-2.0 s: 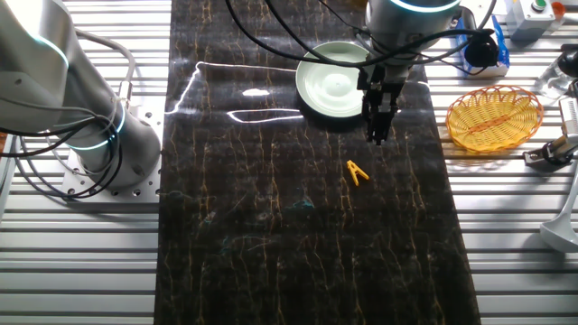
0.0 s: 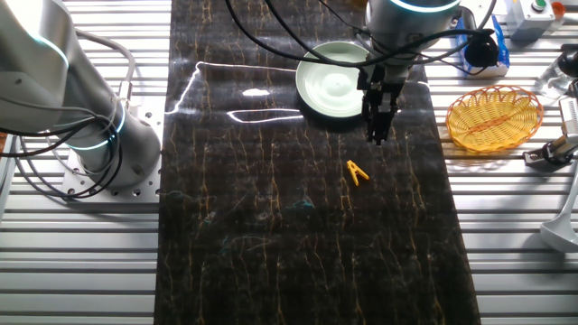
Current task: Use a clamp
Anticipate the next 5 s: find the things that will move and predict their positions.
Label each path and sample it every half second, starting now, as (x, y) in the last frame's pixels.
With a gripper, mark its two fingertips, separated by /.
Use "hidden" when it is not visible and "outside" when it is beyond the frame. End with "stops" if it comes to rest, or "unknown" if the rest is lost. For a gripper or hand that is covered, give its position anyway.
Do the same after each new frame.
gripper: (367, 92)/(371, 139) (364, 102)/(372, 134) (365, 114)/(370, 124) (367, 122)/(367, 122) (364, 128)/(366, 129) (357, 138)/(370, 140) (348, 158)/(368, 156) (344, 174)/(363, 168) stops

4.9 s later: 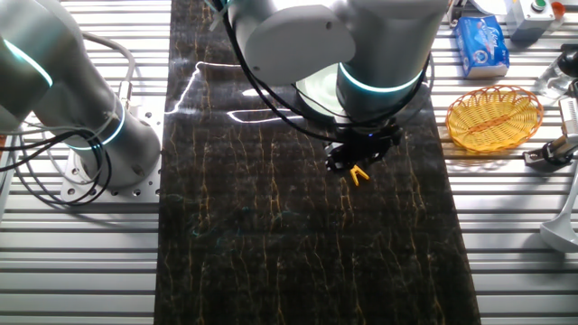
gripper: (344, 174)/(363, 168) (344, 174)/(362, 167) (344, 174)/(362, 166) (347, 179)/(364, 171) (350, 177)/(366, 169) (352, 182)/(368, 174) (357, 181)/(373, 174) (356, 180)/(374, 171) (350, 183)/(374, 171) (346, 185)/(370, 174) (347, 186)/(370, 175)

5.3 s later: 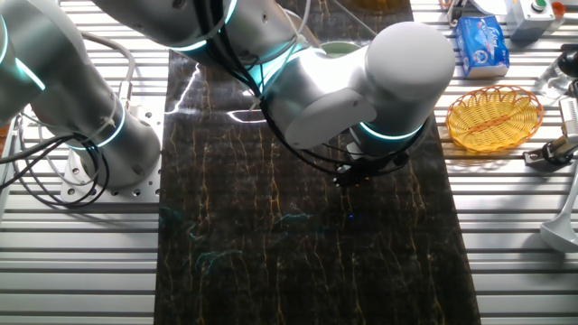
yellow clothespin: (357, 172) hidden (356, 172) (358, 170) (359, 169) (361, 167) (361, 164) (360, 162) stops
gripper: (347, 186)/(369, 175) (350, 185)/(366, 177) (352, 184)/(363, 179) (355, 181)/(361, 179) (355, 177)/(361, 177) (355, 175)/(361, 176) (356, 171)/(362, 173) (355, 168)/(360, 171) (355, 167)/(360, 171) (355, 164)/(359, 169) (358, 162)/(361, 167)

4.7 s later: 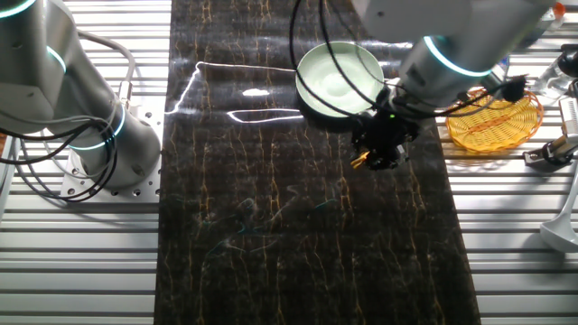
yellow clothespin: (360, 160) (362, 158) (363, 156) (364, 155) (364, 155) (364, 153) (362, 142) (358, 134) (353, 125) (351, 121) (352, 120)
gripper: (357, 164)/(360, 169) (358, 161)/(361, 166) (360, 159)/(362, 165) (360, 159)/(363, 165) (359, 159)/(362, 165) (359, 159)/(362, 165) (353, 140)/(356, 146) (347, 129)/(349, 135) stops

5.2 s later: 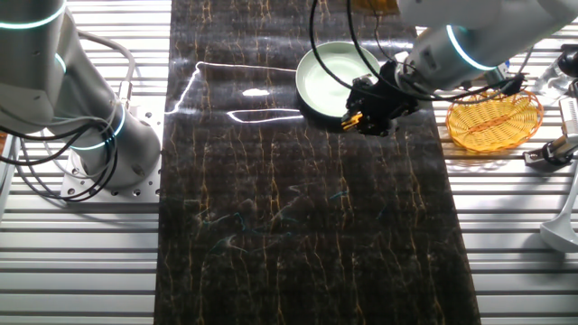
yellow clothespin: (352, 120) (350, 121) (349, 109) (345, 108) stops
gripper: (347, 126)/(349, 131) (344, 126)/(347, 131) (341, 113)/(343, 119) stops

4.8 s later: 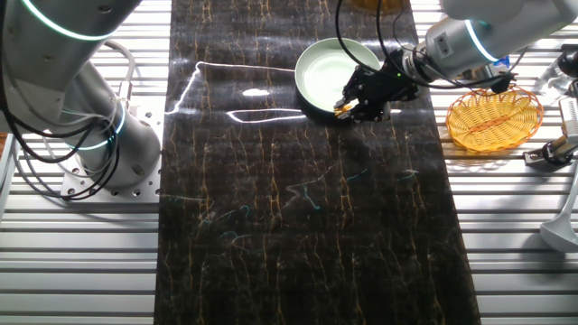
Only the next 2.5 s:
gripper: (338, 114)/(340, 119) (338, 114)/(340, 119) (337, 112)/(340, 120) (337, 111)/(342, 122) (337, 99)/(345, 119) (337, 99)/(340, 107)

